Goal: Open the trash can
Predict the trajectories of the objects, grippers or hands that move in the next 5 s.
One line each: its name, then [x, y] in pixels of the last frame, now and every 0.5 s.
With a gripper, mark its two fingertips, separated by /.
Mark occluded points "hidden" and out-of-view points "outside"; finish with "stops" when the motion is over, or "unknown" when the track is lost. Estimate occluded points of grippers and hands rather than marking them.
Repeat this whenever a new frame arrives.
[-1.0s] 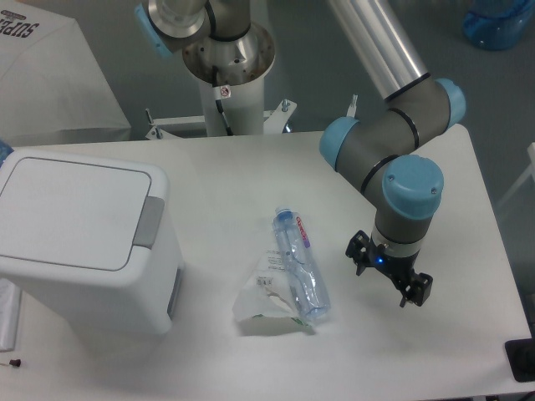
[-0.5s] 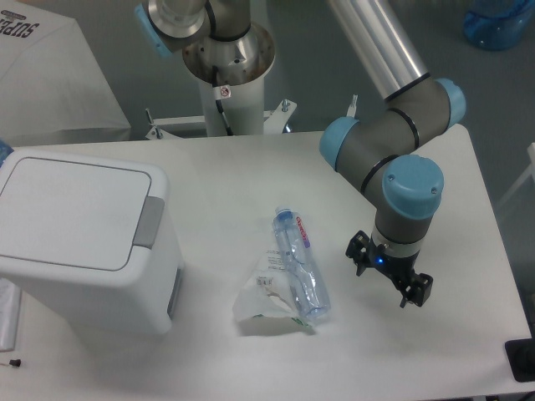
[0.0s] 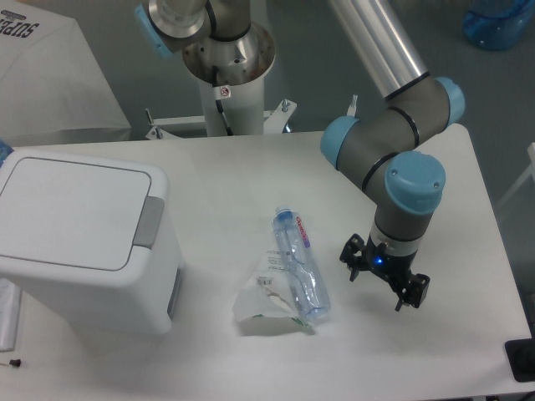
white trash can lid: [72, 213] [72, 213] [72, 213] [72, 213] [72, 213] [72, 213] [72, 213] [72, 213] [15, 178] [8, 182] [8, 182]
gripper: [394, 320]/[351, 293] [377, 332]/[327, 311] [361, 333]/[304, 315] [304, 299]/[241, 277] [219, 283]/[159, 254] [202, 272]/[144, 243] [195, 271]/[138, 242] [196, 273]/[139, 244] [198, 275]/[141, 248] [208, 275]/[147, 247] [307, 318]/[244, 294]

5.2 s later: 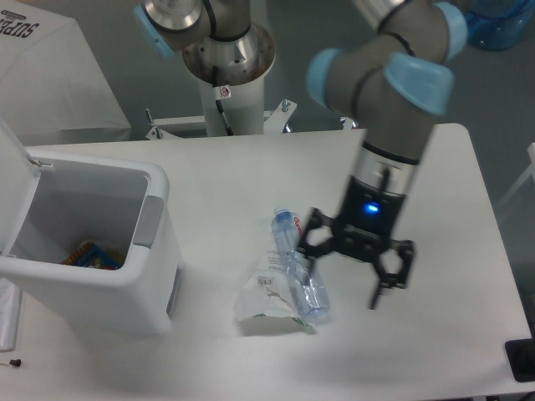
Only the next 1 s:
gripper: [362, 322]/[301, 300] [430, 319]/[376, 297] [435, 310]/[390, 284]

